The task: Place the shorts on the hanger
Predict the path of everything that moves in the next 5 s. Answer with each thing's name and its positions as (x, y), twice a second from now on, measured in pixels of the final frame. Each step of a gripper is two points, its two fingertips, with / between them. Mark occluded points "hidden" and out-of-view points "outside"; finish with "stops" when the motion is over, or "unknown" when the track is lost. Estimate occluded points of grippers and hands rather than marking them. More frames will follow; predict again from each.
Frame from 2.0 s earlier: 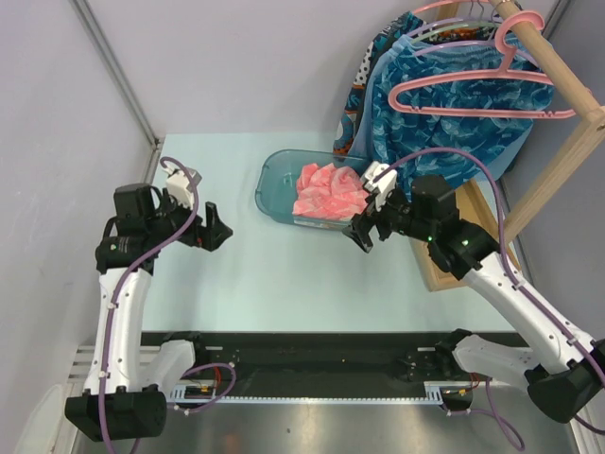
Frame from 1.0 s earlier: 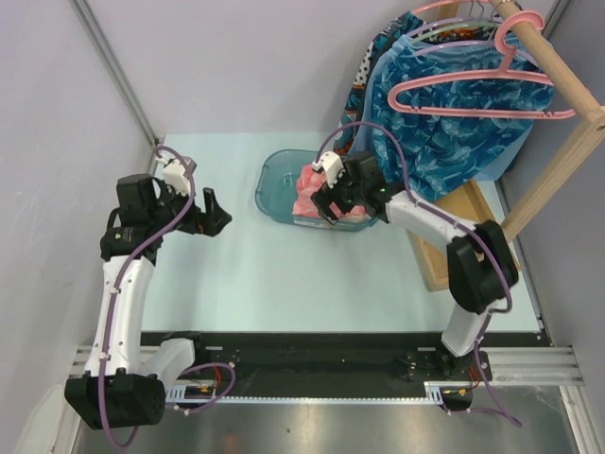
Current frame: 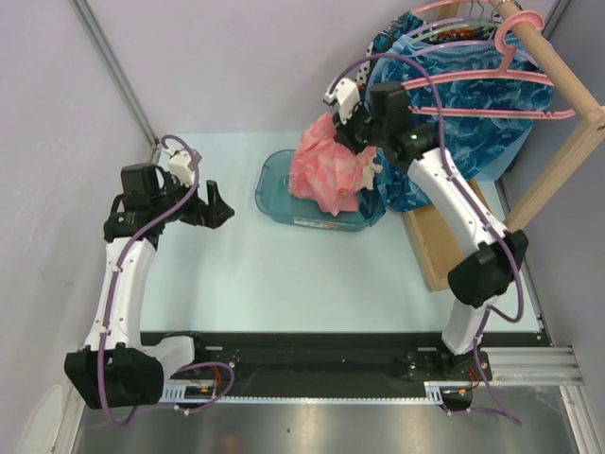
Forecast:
pink patterned shorts: (330, 167) (314, 171) (313, 253) (307, 273) (308, 273) (308, 273) (308, 273) (308, 265) (310, 224) (314, 227) (322, 263)
robot's left gripper: (206, 204)/(233, 211) (206, 195)/(233, 203) (204, 194)/(231, 202) (203, 217)/(228, 230) (239, 256)/(248, 285) (256, 252)/(263, 281) (261, 253)/(267, 280) (262, 254)/(262, 254) (242, 184)/(242, 184) (220, 184)/(220, 184) (245, 212)/(245, 212)
robot's right gripper: (336, 137)/(336, 137) (324, 106)/(324, 106) (316, 190)/(316, 190) (284, 275)/(292, 244) (326, 230)/(339, 213) (320, 225)/(334, 209) (319, 218)/(322, 214) (335, 198)/(335, 198) (388, 147)/(388, 147) (417, 154)/(417, 154) (365, 189)/(365, 189)

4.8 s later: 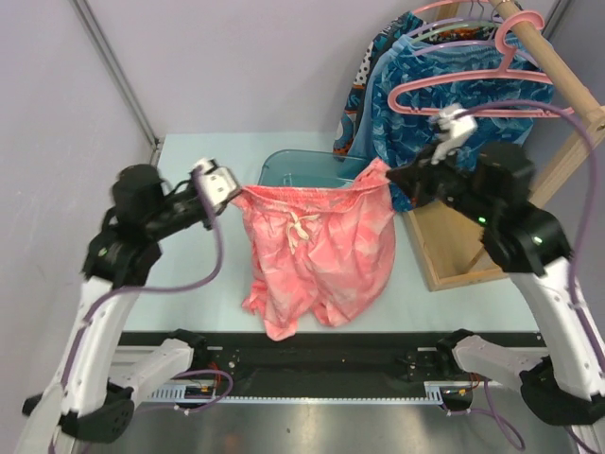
pink patterned shorts: (320, 249) (324, 281) stops
pink plastic hanger: (493, 83) (493, 83) (493, 83) (493, 83) (493, 83) (493, 83) (493, 83) (493, 83) (498, 76) (451, 88) (381, 157)
robot's left gripper: (241, 188)/(241, 188) (248, 267)/(250, 272) (243, 278)/(247, 306) (249, 239)/(260, 271) (256, 229)/(268, 261) (254, 222)/(266, 256) (251, 225)/(263, 260) (250, 224)/(261, 258) (248, 223)/(260, 257) (248, 222)/(260, 256) (248, 230)/(261, 264)
robot's right gripper: (388, 171)/(388, 171) (356, 235)/(356, 235) (342, 254)/(353, 241) (371, 205)/(396, 183) (393, 129)/(431, 116) (406, 125)/(426, 94) (466, 93)/(479, 60) (474, 78)/(477, 59) (471, 60)/(471, 57) (428, 60)/(428, 56) (343, 150)/(343, 146)

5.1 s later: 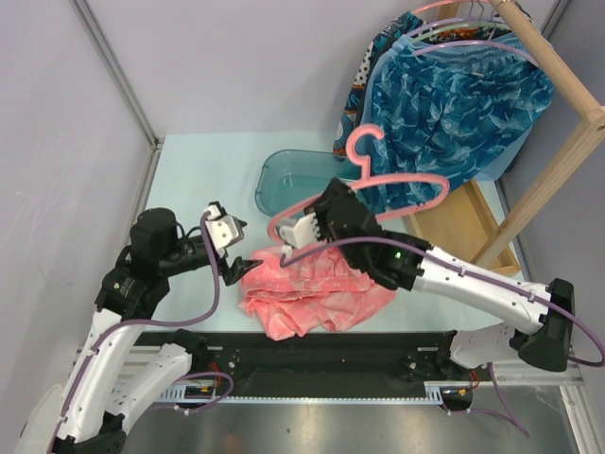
pink plastic hanger: (360, 195) (361, 212) (358, 224) (343, 228) (342, 246) (340, 241) (340, 245) (341, 247) (336, 258) (333, 269) (332, 271)
robot's left gripper: (248, 225)/(263, 259) (267, 233)/(277, 261) (284, 251)/(285, 251) (271, 254)/(271, 254) (268, 267)/(268, 267) (268, 262)/(268, 262) (269, 265)/(269, 265) (269, 269)/(269, 269) (253, 251)/(258, 272) (249, 279)/(249, 299) (250, 294)/(250, 299)
robot's right gripper: (335, 182)/(334, 178) (343, 203)/(342, 199) (333, 211)/(333, 207) (346, 245)/(354, 207) (367, 246)/(377, 215) (356, 245)/(360, 221) (363, 245)/(370, 214) (358, 237)/(360, 225) (368, 246)/(368, 245) (380, 274)/(380, 273) (369, 278)/(369, 277)

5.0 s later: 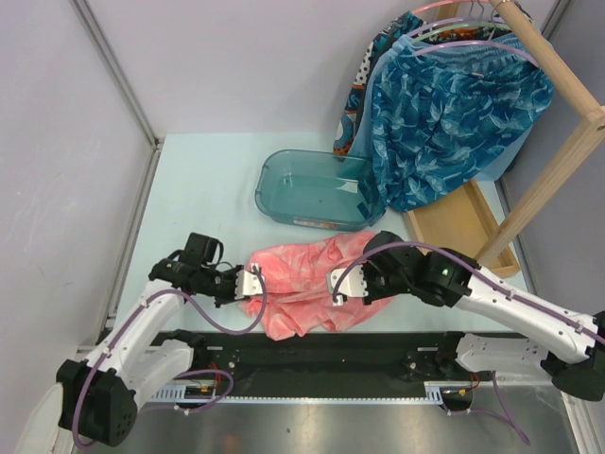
pink patterned shorts: (323, 282) (323, 282) (322, 282) (321, 282) (320, 282) (317, 283) (316, 283) (312, 288) (308, 288) stops
pink plastic hanger: (332, 271) (331, 271) (331, 269) (329, 266) (327, 263) (324, 259) (322, 256) (316, 257) (310, 251) (301, 231) (298, 225)
robot's left gripper: (250, 294)/(250, 299) (250, 296)/(249, 297) (252, 288)/(252, 288) (252, 284)/(252, 284) (258, 273)/(258, 273) (250, 271)/(250, 271) (254, 258)/(254, 261) (254, 252)/(256, 275) (258, 266)/(258, 268) (254, 258)/(255, 260) (253, 258)/(254, 260)
robot's right gripper: (369, 277)/(369, 277) (365, 272)/(365, 271) (361, 276)/(361, 276) (360, 270)/(360, 270) (347, 261)/(347, 261) (342, 251)/(342, 251) (330, 252)/(330, 252) (316, 256)/(316, 256) (316, 273)/(318, 237) (325, 292)/(326, 260) (319, 289)/(318, 274)

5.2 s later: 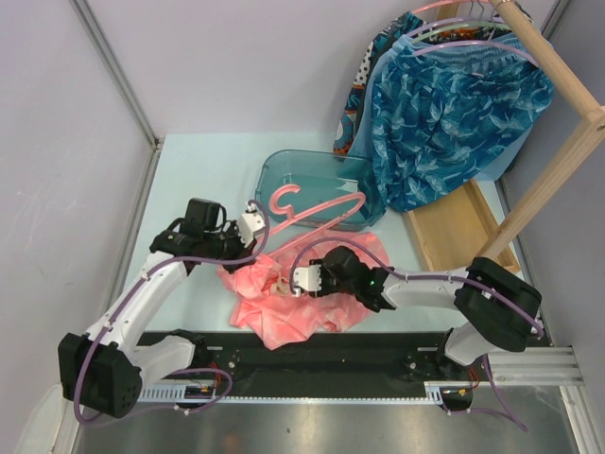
pink plastic hanger: (298, 225) (299, 225) (299, 223) (299, 222) (299, 223) (297, 221) (295, 217) (292, 211) (283, 210) (284, 230) (284, 251)
robot's left gripper: (253, 259)/(254, 261) (254, 259)/(255, 261) (255, 257)/(256, 258) (255, 256)/(256, 258) (257, 258)/(258, 260) (257, 256)/(258, 258) (254, 254)/(256, 255) (255, 251)/(256, 252) (240, 242)/(241, 244) (231, 265)/(232, 267) (222, 275)/(223, 277)
robot's right gripper: (323, 276)/(323, 263) (331, 270)/(333, 247) (330, 282)/(328, 255) (331, 260)/(332, 247) (330, 249)/(334, 228) (324, 236)/(329, 221) (316, 240)/(318, 228) (318, 234)/(319, 228) (346, 224)/(346, 224) (362, 223)/(362, 223) (363, 222)/(363, 222)

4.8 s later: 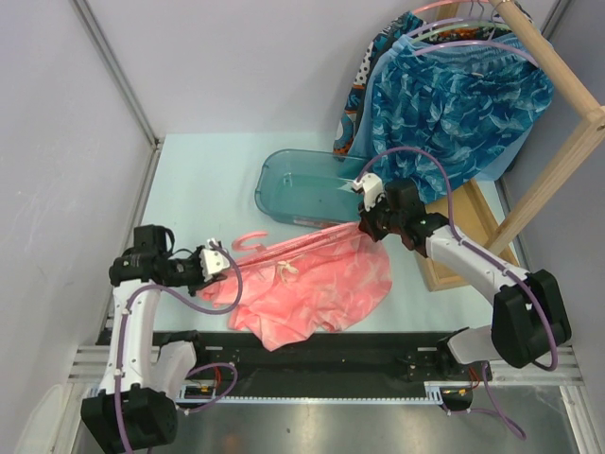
pink patterned shorts: (304, 285) (302, 282) (302, 280) (303, 276) (311, 270) (325, 262) (327, 262) (333, 255) (356, 229) (418, 179) (440, 154)
pink plastic hanger: (285, 254) (286, 246) (292, 240) (296, 230) (308, 221) (329, 209) (333, 211) (347, 202) (394, 165) (466, 105) (496, 78)
robot's left gripper: (225, 274)/(225, 277) (221, 263)/(221, 265) (228, 259)/(228, 262) (235, 252)/(236, 254) (258, 246)/(259, 248) (279, 248)/(280, 250) (282, 256)/(283, 258) (282, 248)/(287, 259) (265, 198)/(282, 223) (268, 196)/(284, 220) (268, 204)/(284, 228)
robot's right gripper: (363, 226)/(363, 226) (350, 217)/(350, 217) (345, 220)/(362, 198) (331, 229)/(343, 195) (308, 233)/(311, 209) (297, 236)/(293, 220) (296, 224)/(291, 210) (298, 214)/(297, 213) (351, 163)/(351, 162) (435, 86)/(435, 84) (455, 73)/(456, 71)

